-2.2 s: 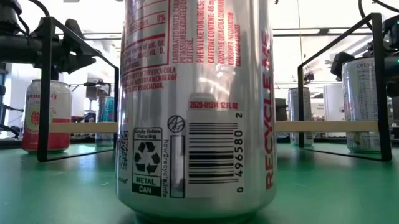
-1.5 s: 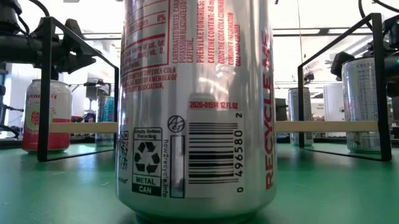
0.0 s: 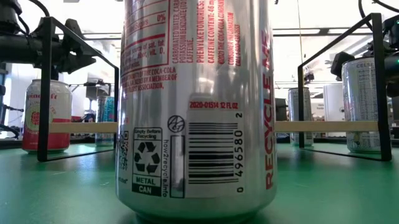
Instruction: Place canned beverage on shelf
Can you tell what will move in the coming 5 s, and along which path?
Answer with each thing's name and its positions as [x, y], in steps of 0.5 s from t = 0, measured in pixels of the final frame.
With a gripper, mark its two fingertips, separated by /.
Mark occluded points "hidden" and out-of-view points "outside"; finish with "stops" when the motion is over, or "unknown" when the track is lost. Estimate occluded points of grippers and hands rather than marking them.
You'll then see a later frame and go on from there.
robot's right gripper: [338, 90]/[352, 95] [338, 90]/[352, 95] [338, 90]/[352, 95] [338, 90]/[352, 95] [338, 90]/[352, 95] [338, 90]/[352, 95] [328, 89]/[340, 99] [316, 95]/[326, 105] [315, 91]/[329, 100] [312, 88]/[328, 95] [301, 88]/[318, 92]

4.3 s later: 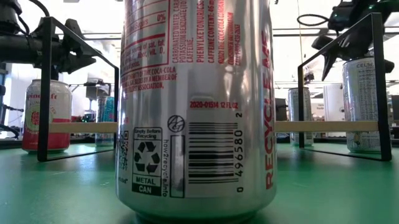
slim silver beverage can: [300, 117] [300, 117] [300, 117] [300, 117] [300, 117] [300, 117] [300, 117] [300, 116] [289, 114] [277, 112] [274, 113]
robot's right gripper: [319, 87]/[335, 95] [311, 89]/[328, 94] [291, 96]/[310, 100] [285, 98]/[311, 102] [285, 90]/[312, 95] [280, 100]/[304, 103] [280, 109]/[305, 110] [284, 109]/[302, 110] [277, 106]/[295, 107] [268, 101]/[280, 102] [265, 103]/[278, 103]

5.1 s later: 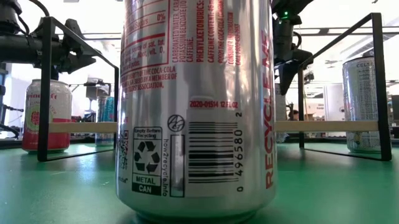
slim silver beverage can: [274, 113] [273, 116] [270, 116] [266, 115] hidden hidden hidden hidden hidden hidden hidden
robot's right gripper: [265, 104]/[277, 104] [261, 108]/[274, 107] [262, 106]/[273, 104] [256, 107]/[265, 106] [253, 107]/[267, 108] [254, 107]/[270, 109] [251, 109]/[270, 111] [247, 109]/[274, 113] [243, 101]/[268, 107] [246, 96]/[264, 100] [244, 87]/[259, 93]

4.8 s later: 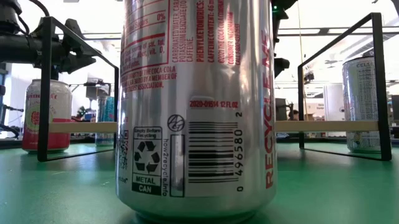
robot's right gripper: [244, 90]/[261, 95] [247, 93]/[262, 98] [250, 97]/[265, 102] [248, 84]/[262, 90] [250, 94]/[262, 99] [248, 106]/[260, 109] [251, 107]/[262, 109] [250, 107]/[266, 107] [245, 105]/[262, 105] [243, 105]/[255, 104] [250, 107]/[256, 106]

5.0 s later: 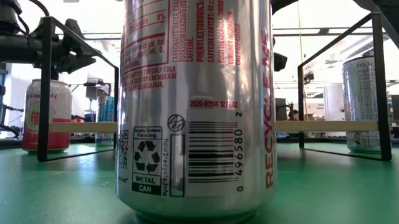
robot's right gripper: [250, 107]/[256, 106] [252, 107]/[258, 107] [251, 108]/[259, 108] [252, 108]/[263, 108] [251, 108]/[269, 108] [247, 107]/[274, 107] [244, 105]/[268, 108] [249, 106]/[271, 108] [252, 106]/[266, 108] [252, 107]/[268, 106] [251, 107]/[263, 106]

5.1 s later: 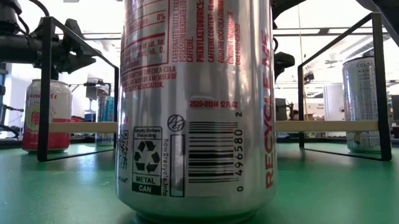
robot's right gripper: [250, 107]/[262, 106] [240, 105]/[261, 107] [237, 104]/[261, 108] [238, 102]/[262, 102] [229, 97]/[252, 97] [246, 86]/[270, 86] [246, 77]/[267, 83] [242, 87]/[263, 92] [241, 97]/[261, 100] [238, 98]/[259, 101] [244, 100]/[252, 101]

